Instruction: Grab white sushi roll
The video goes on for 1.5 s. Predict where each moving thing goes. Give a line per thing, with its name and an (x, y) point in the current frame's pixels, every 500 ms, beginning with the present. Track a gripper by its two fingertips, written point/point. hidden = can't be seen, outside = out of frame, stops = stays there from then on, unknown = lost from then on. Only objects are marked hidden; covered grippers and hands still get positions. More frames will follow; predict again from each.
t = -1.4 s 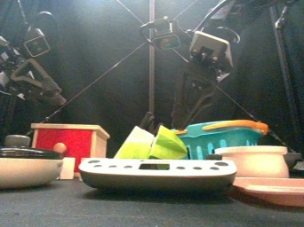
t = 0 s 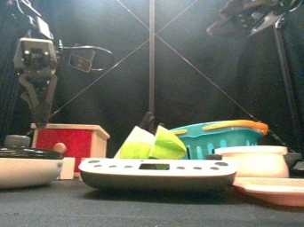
left gripper: (41, 128)/(43, 126) (44, 150)/(48, 149) (45, 164)/(51, 162) (45, 170)/(51, 168)
right gripper: (220, 12)/(208, 31) (232, 28)/(218, 48) (233, 46)/(222, 59) (228, 66)/(223, 67)

